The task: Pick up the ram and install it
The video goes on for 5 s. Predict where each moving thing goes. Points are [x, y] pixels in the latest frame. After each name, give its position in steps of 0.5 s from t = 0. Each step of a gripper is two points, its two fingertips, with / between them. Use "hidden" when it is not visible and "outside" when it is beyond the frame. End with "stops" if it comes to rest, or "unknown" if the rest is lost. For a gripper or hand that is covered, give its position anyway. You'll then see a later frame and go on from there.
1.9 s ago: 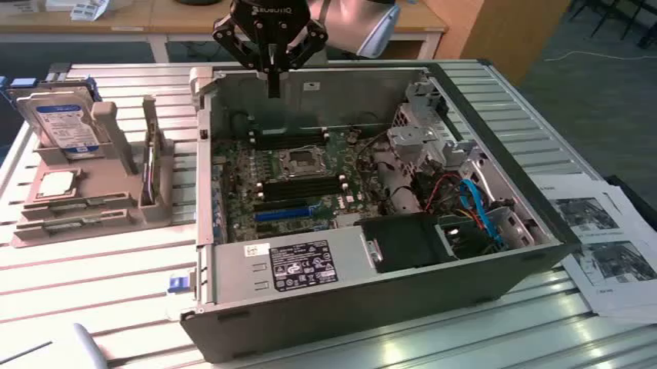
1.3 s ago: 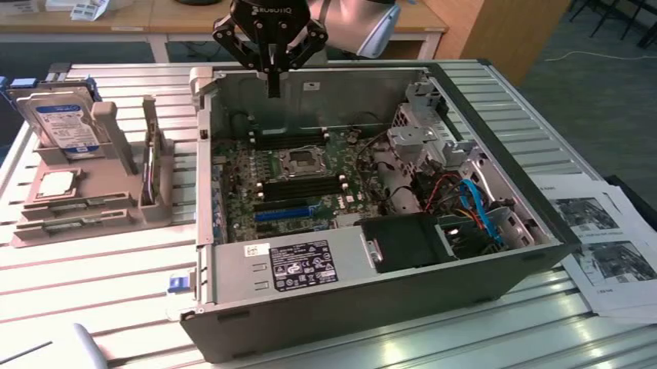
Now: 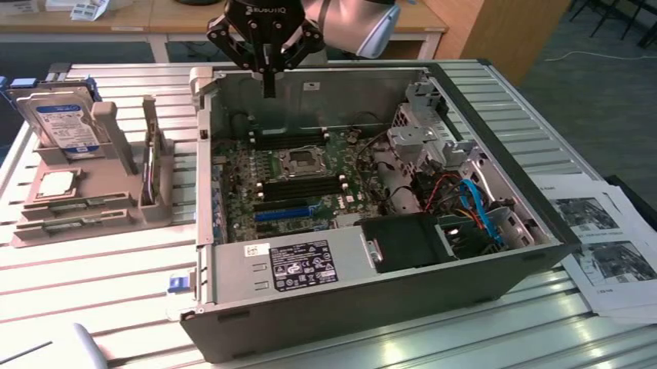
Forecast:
black Robotiq two-finger gripper: [267, 96]/[273, 96] [259, 97]/[265, 97] [251, 97]/[257, 97] [242, 97]/[248, 97] [234, 98]/[240, 98] [225, 98]/[231, 98] [212, 99]/[218, 98] [202, 100]/[208, 99] [191, 100]/[198, 100] [180, 101]/[187, 100] [166, 102]/[173, 101]

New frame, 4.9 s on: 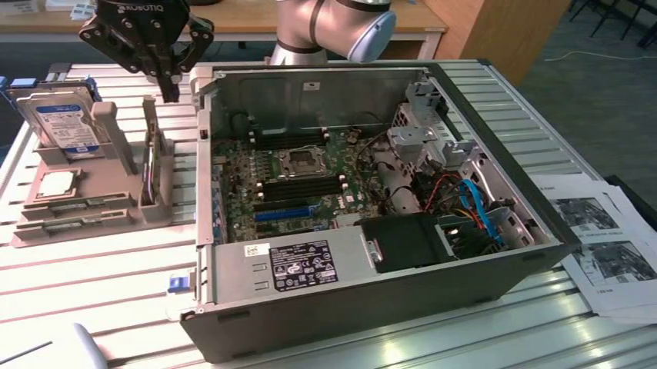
black Robotiq two-finger gripper: [168, 101]/[176, 101] [156, 102]/[163, 101] [144, 103]/[151, 102] [130, 103]/[138, 102] [117, 104]/[125, 103] [100, 104]/[108, 103] [82, 104]/[91, 103] [65, 104]/[74, 103] [48, 105]/[58, 104] [32, 107]/[42, 106] [16, 107]/[25, 106]

